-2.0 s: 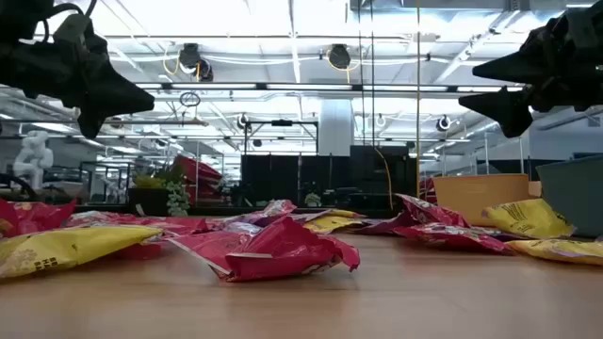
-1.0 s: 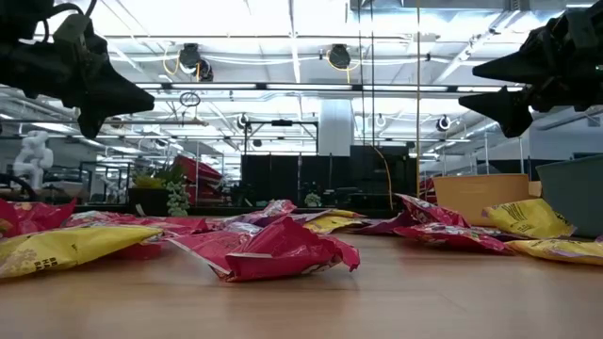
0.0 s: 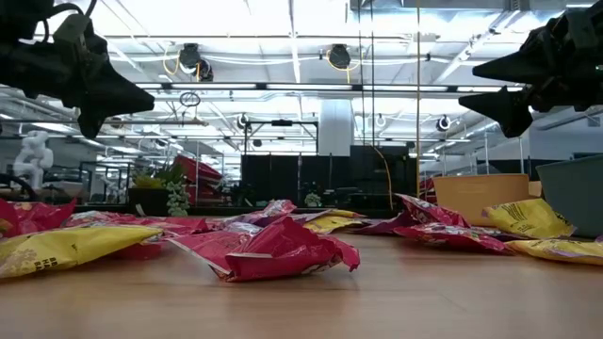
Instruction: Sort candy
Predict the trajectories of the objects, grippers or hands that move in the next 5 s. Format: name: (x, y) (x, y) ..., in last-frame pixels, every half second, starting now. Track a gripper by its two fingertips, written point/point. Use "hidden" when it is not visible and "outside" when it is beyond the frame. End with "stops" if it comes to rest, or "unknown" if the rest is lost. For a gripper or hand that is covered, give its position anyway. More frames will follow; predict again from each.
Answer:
orange plastic basket: (483, 201) (483, 201) (483, 201) (483, 201) (483, 201) (483, 201) (476, 195) (439, 167) (402, 157) (364, 173) (326, 189)
robot's right gripper: (471, 73)/(459, 102) (471, 72)/(458, 100) (458, 64)/(458, 86) (429, 39)/(452, 53) (462, 102)/(501, 100) (503, 169)/(550, 164) (514, 210)/(549, 210) (494, 193)/(495, 193) (403, 158)/(403, 158) (353, 197)/(353, 197) (352, 205)/(352, 205)

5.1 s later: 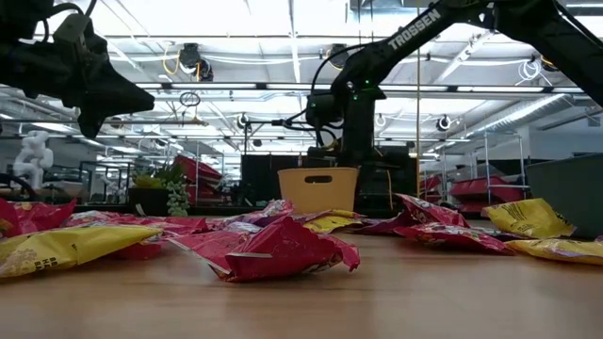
dark gray plastic basket: (579, 198) (579, 198) (579, 198) (579, 198) (579, 198) (579, 198) (579, 198) (570, 175) (500, 131) (392, 83) (396, 135)
robot's right gripper: (351, 205)/(351, 205) (348, 200)/(356, 201) (376, 141)/(392, 143) (474, 88)/(506, 89) (555, 113)/(558, 118) (585, 170)/(557, 172) (580, 203)/(561, 199) (590, 197)/(590, 197) (486, 79)/(486, 79) (389, 88)/(389, 88) (382, 130)/(382, 130)

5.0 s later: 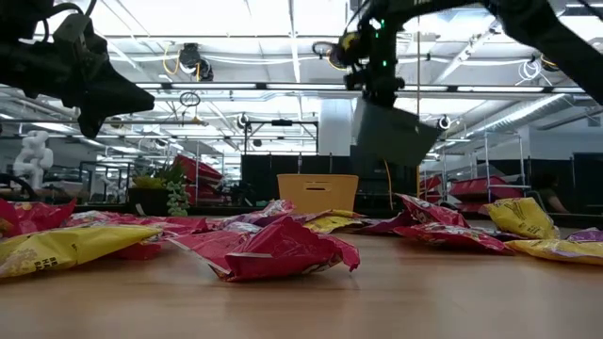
dark gray plastic basket: (396, 135) (399, 155) (401, 182) (399, 199) stops
robot's right gripper: (382, 130)/(382, 130) (384, 157)/(384, 157) (385, 182)/(385, 182) (386, 200)/(386, 200) (385, 200)/(385, 200) (385, 200)/(385, 200) (385, 180)/(385, 179) (378, 126)/(380, 127) (427, 61)/(428, 61) (467, 100)/(467, 100) (446, 125)/(446, 126)

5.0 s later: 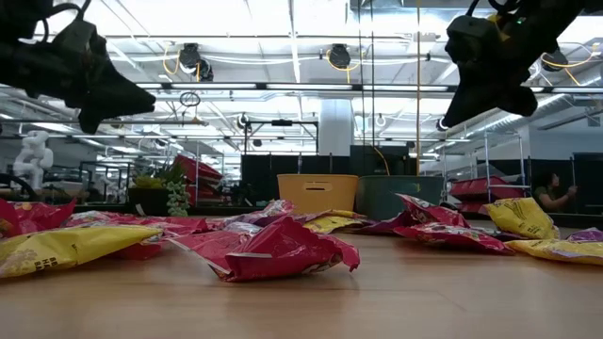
teal plastic basket: hidden hidden hidden hidden hidden hidden hidden hidden hidden (9, 13) (86, 41)
robot's left gripper: (154, 110)/(155, 102) (155, 97)/(157, 84) (174, 71)/(177, 62) (105, 41)/(98, 28) outside outside outside outside outside outside (140, 56)/(140, 56)
robot's right gripper: (445, 125)/(445, 125) (445, 125)/(445, 125) (446, 125)/(446, 125) (446, 126)/(446, 126) (446, 125)/(446, 126) (431, 113)/(431, 113) (430, 111)/(430, 112) (429, 111)/(429, 111) (430, 111)/(430, 112) (432, 113)/(432, 113) (436, 113)/(436, 113)

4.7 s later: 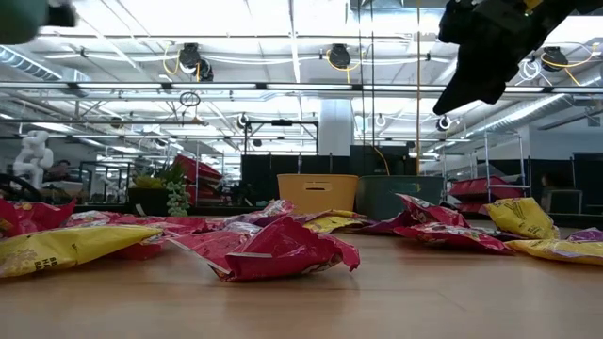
teal plastic basket: (9, 13) (124, 55) (203, 124) (224, 180) (229, 196) (232, 197) (234, 197) stops
robot's left gripper: outside (187, 81)/(187, 81) (247, 132)/(247, 132) (243, 184)/(243, 184) (250, 201)/(250, 201) (250, 201)/(249, 201) (253, 194)/(252, 194) (253, 193)/(252, 193) (252, 192)/(252, 193) (253, 192)/(251, 194) (259, 192)/(256, 193)

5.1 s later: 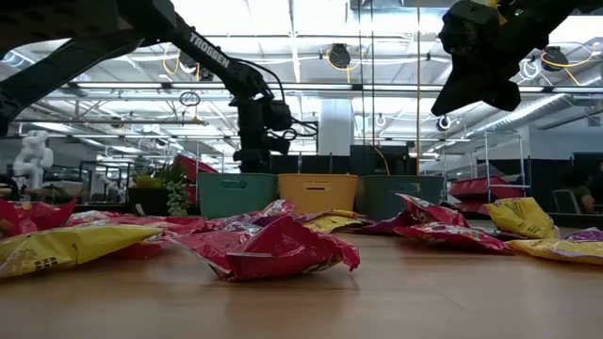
robot's left gripper: (258, 192)/(255, 193) (249, 187)/(246, 188) (259, 156)/(260, 154) (254, 99)/(259, 92) (220, 114)/(231, 109) (201, 162)/(215, 160) (199, 187)/(213, 187) (203, 190)/(204, 190) (195, 190)/(199, 190) (197, 189)/(201, 189) (198, 190)/(204, 190)
robot's right gripper: (433, 114)/(433, 114) (433, 114)/(433, 114) (433, 114)/(433, 114) (438, 118)/(439, 118) (444, 122)/(444, 122) stops

